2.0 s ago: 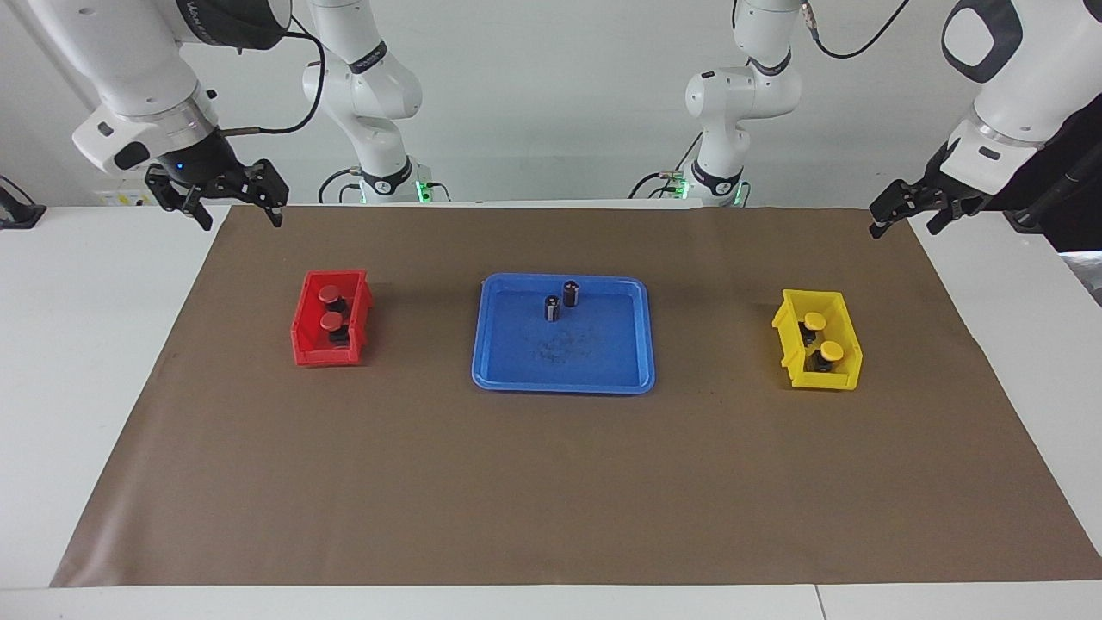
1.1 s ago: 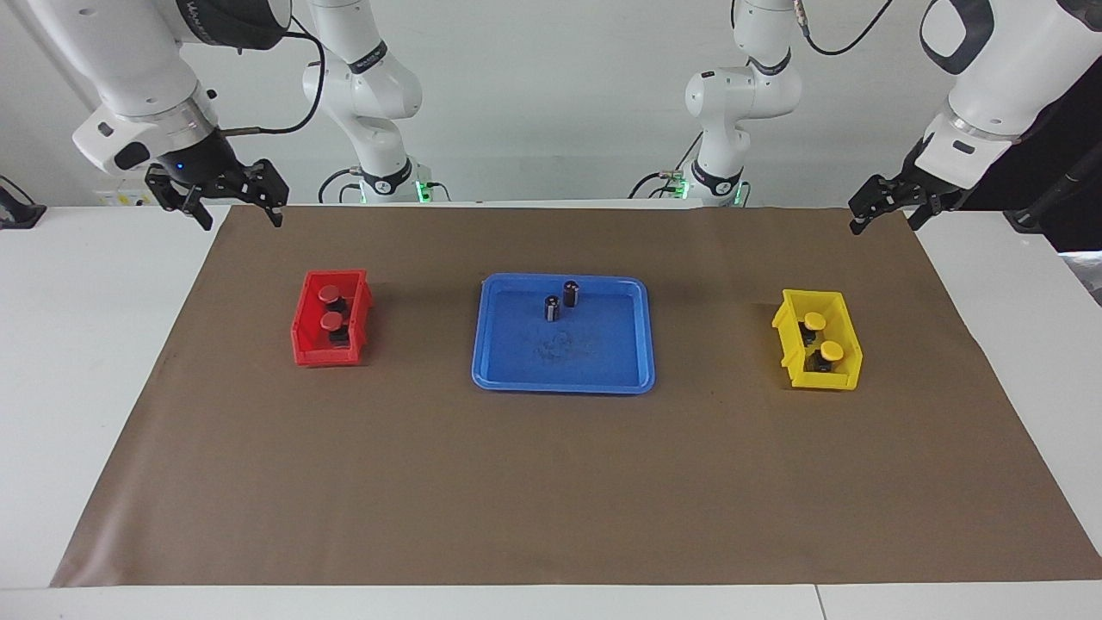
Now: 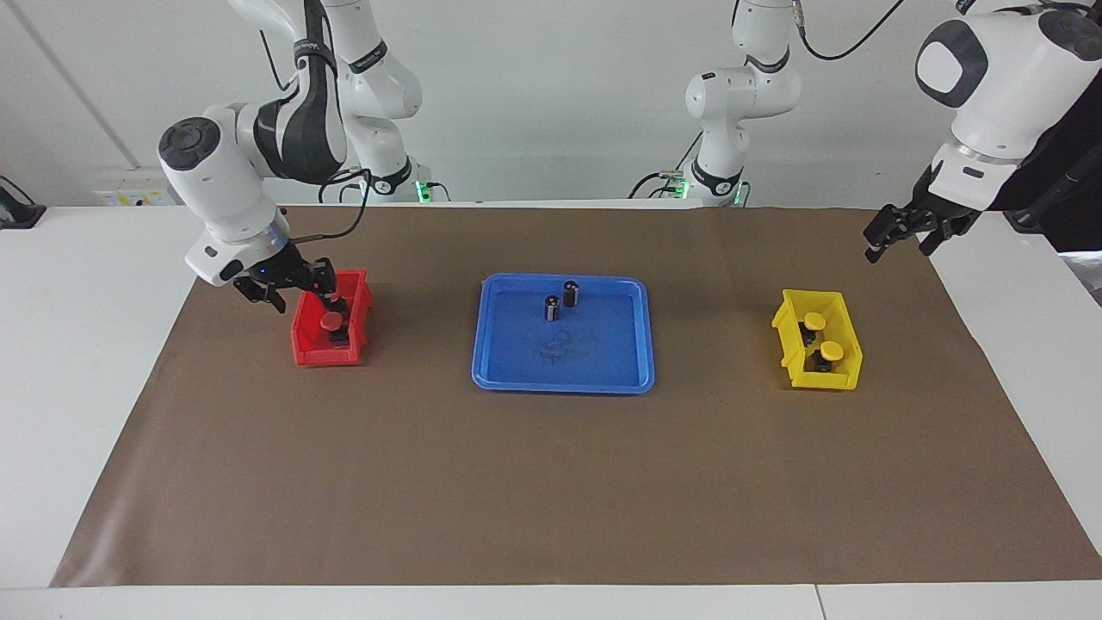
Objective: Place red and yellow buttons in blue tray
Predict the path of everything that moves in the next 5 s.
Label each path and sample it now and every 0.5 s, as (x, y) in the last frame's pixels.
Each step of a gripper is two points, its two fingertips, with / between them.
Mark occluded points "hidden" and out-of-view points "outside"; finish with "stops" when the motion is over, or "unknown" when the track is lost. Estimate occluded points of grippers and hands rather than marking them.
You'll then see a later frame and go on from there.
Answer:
red push button: (334, 327) (334, 327) (334, 327) (334, 327) (334, 327) (333, 325) (330, 322) (346, 317) (420, 324) (521, 337) (549, 344)
yellow push button: (811, 329) (811, 329) (811, 329) (811, 329) (811, 329) (811, 329) (811, 329) (812, 330) (793, 328) (762, 323) (706, 338)
robot's left gripper: (875, 260)/(925, 253) (859, 310)/(905, 304) (833, 333)/(870, 325) (816, 332)/(850, 320) (810, 331)/(841, 318) (805, 329)/(834, 317) (802, 329)/(828, 317) (807, 329)/(823, 321) (814, 321)/(830, 314) (783, 309)/(803, 305) (700, 331)/(722, 331)
robot's right gripper: (284, 310)/(326, 305) (301, 321)/(335, 315) (306, 324)/(339, 319) (313, 324)/(346, 318) (314, 325)/(345, 319) (316, 325)/(341, 320) (315, 321)/(336, 317) (306, 300)/(331, 296) (469, 313)/(493, 313) (536, 333)/(558, 333) (535, 339)/(556, 339)

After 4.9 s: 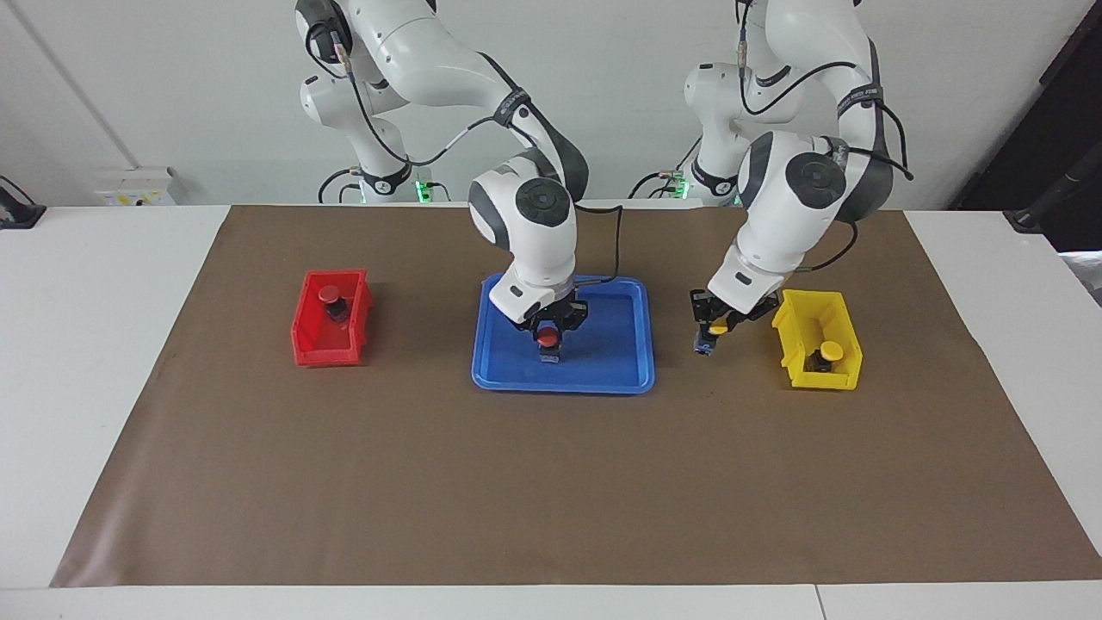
yellow push button: (709, 338) (676, 341) (644, 344) (612, 347) (589, 346) stops
robot's left gripper: (704, 329)/(725, 329) (674, 337)/(696, 336) (620, 340)/(641, 337) (594, 346)/(614, 343) (577, 339)/(598, 336) (577, 339)/(599, 336) (563, 343)/(599, 332) (652, 325)/(699, 313) (854, 320)/(899, 308) (844, 350)/(879, 341) (829, 361)/(861, 350)
robot's right gripper: (536, 338)/(557, 338) (528, 336)/(559, 336) (441, 301)/(486, 302) (328, 291)/(371, 284) (309, 290)/(348, 278) (308, 290)/(343, 279) (309, 296)/(342, 287) stops

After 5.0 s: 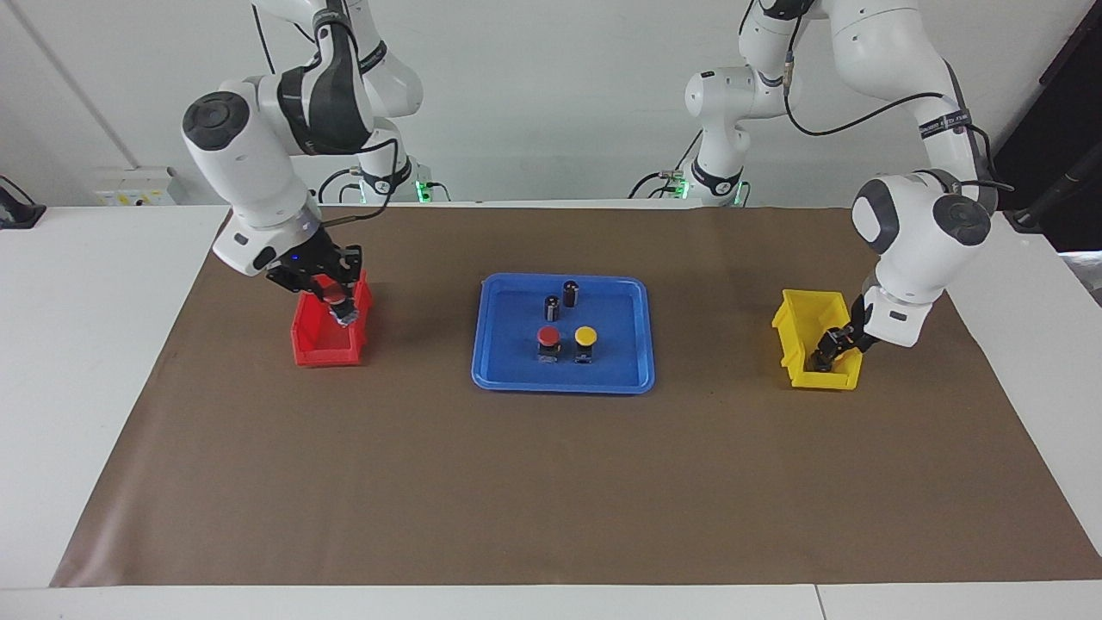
red push button: (341, 308) (464, 329) (498, 340) (499, 344) stops
yellow push button: (826, 356) (826, 356) (826, 356) (826, 356) (826, 354) (814, 325) (696, 317) (646, 338) (630, 348) (621, 351) (620, 350)
robot's left gripper: (828, 362)/(860, 350) (820, 363)/(847, 349) (818, 362)/(845, 348) (826, 362)/(850, 347) (828, 360)/(843, 351) (826, 321)/(845, 313) (682, 302)/(704, 296) (641, 340)/(662, 334) (621, 345)/(642, 340) (612, 351)/(633, 346) (612, 349)/(638, 342)
robot's right gripper: (322, 297)/(346, 293) (469, 320)/(492, 320) (486, 329)/(508, 330) (487, 337)/(508, 337) (491, 336)/(515, 337) (465, 331)/(514, 332) (368, 289)/(422, 300) (262, 233)/(319, 244) (204, 206)/(261, 215) (188, 212)/(246, 222) (188, 216)/(246, 227)

